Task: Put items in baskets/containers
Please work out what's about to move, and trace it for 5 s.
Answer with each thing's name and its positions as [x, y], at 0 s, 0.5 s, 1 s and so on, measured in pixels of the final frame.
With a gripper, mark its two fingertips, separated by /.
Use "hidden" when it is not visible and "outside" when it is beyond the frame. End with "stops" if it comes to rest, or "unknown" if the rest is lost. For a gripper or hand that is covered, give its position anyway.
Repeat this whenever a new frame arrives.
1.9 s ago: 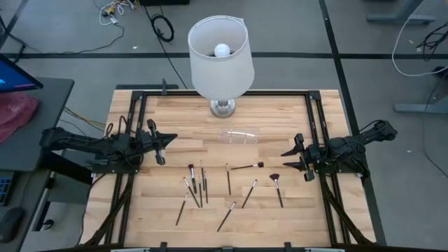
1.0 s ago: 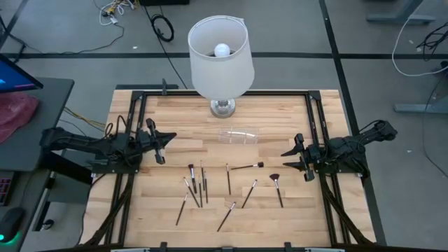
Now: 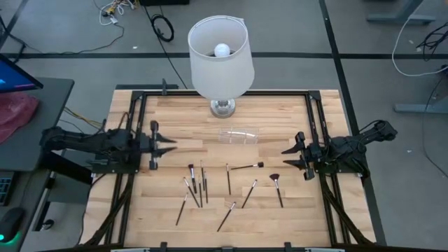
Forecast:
robot's left gripper: [178, 143]/[178, 148] [178, 145]/[178, 150] [177, 157]/[176, 162] [184, 157]/[183, 162] [189, 158]/[188, 163] [181, 182]/[177, 186] [179, 192]/[175, 195] [189, 199]/[186, 201] [188, 202]/[184, 204] [191, 199]/[188, 202] [189, 203]/[185, 206]
robot's right gripper: [283, 161]/[281, 153] [284, 160]/[282, 152] [286, 159]/[284, 151] [286, 152]/[285, 144] [280, 151]/[279, 143] [275, 153]/[274, 145] stops

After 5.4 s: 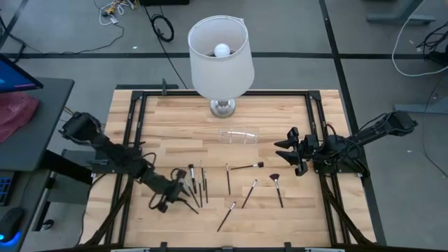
fine-tipped makeup brush: [201, 192] [201, 192] [201, 192] [201, 192] [201, 192] [202, 189] [203, 188] hidden hidden hidden [207, 185]
slim black makeup brush: [206, 187] [206, 187] [206, 187] [206, 187] [206, 187] [208, 186] [215, 184] [224, 182] [228, 181] stops
robot's left gripper: [190, 198]/[188, 202] [180, 194]/[178, 198] [182, 194]/[180, 198] [186, 198]/[184, 203] [187, 197]/[183, 204] [185, 200]/[185, 201] [186, 200]/[185, 201] [187, 199]/[187, 200] [190, 200]/[190, 201] [193, 200]/[193, 202] [199, 202]/[198, 204]
robot's right gripper: [276, 152]/[274, 144] [276, 152]/[274, 145] [276, 152]/[274, 145] [270, 152]/[269, 145] [237, 162]/[237, 153] [209, 186]/[208, 177] [193, 201]/[193, 194] [193, 204]/[192, 195] [193, 206]/[193, 198] [194, 205]/[194, 197] [203, 204]/[203, 196]

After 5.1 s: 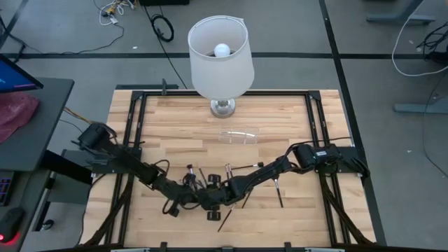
slim black makeup brush: hidden hidden hidden hidden hidden [216, 180] [231, 155] [252, 137] [240, 136] [237, 132] [249, 128]
robot's left gripper: [199, 200]/[198, 201] [201, 196]/[201, 198] [204, 195]/[203, 197] [205, 193]/[204, 194] [205, 189]/[203, 194] [194, 170]/[194, 178] [191, 159]/[192, 168] [202, 136]/[203, 145] [212, 130]/[210, 139] [223, 123]/[222, 132] [223, 120]/[222, 129]
robot's right gripper: [205, 204]/[205, 196] [203, 203]/[203, 195] [206, 199]/[207, 191] [206, 196]/[207, 193] [208, 194]/[208, 194] [220, 176]/[220, 175] [237, 151]/[237, 150] [256, 140]/[256, 139] [241, 137]/[241, 136] [235, 133]/[236, 132] [248, 127]/[249, 126]

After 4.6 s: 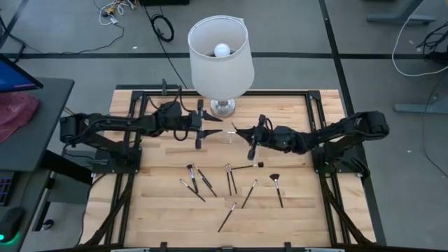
slim black makeup brush: [237, 132] [252, 127] [250, 131] stops
robot's left gripper: [223, 121]/[223, 130] [223, 120]/[222, 129] [223, 120]/[222, 129] [223, 120]/[222, 129] [219, 123]/[218, 132] [196, 130]/[195, 138] [191, 149]/[189, 154] [183, 168]/[181, 172] [185, 172]/[182, 179] [191, 178]/[188, 186] [190, 183]/[187, 191]
robot's right gripper: [236, 132]/[236, 132] [251, 127]/[251, 127] [247, 132]/[248, 132] [246, 134]/[247, 131] [244, 134]/[247, 129] [243, 152]/[244, 146] [231, 160]/[232, 153] [228, 157]/[229, 150] stops

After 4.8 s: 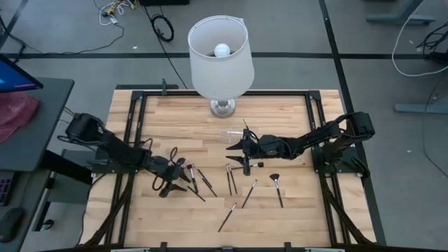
slim black makeup brush: [193, 190] [195, 187] [196, 185] [197, 184] [199, 183] [200, 181] [200, 181] [200, 181] [200, 177] [209, 156] [229, 139]
fine-tipped makeup brush: [203, 176] [204, 175] [205, 172] [208, 156] [211, 144] [212, 139] stops
fine-tipped makeup brush: [207, 185] [210, 181] [214, 176] hidden hidden hidden hidden hidden hidden [214, 173] [214, 173]
robot's left gripper: [191, 183]/[187, 191] [190, 182]/[188, 189] [190, 184]/[190, 185] [192, 184]/[192, 185] [198, 179]/[198, 180] [200, 177]/[199, 178] [199, 177]/[198, 178] [199, 178]/[198, 179] [201, 172]/[199, 176] [194, 148]/[194, 153] [186, 135]/[187, 141]
robot's right gripper: [226, 156]/[226, 149] [226, 156]/[226, 149] [205, 177]/[205, 169] [199, 185]/[198, 178] [201, 186]/[200, 179] [202, 182]/[202, 179] [201, 182]/[201, 179] [200, 182]/[200, 179] [201, 176]/[201, 175] [211, 160]/[211, 159] [231, 137]/[231, 136]

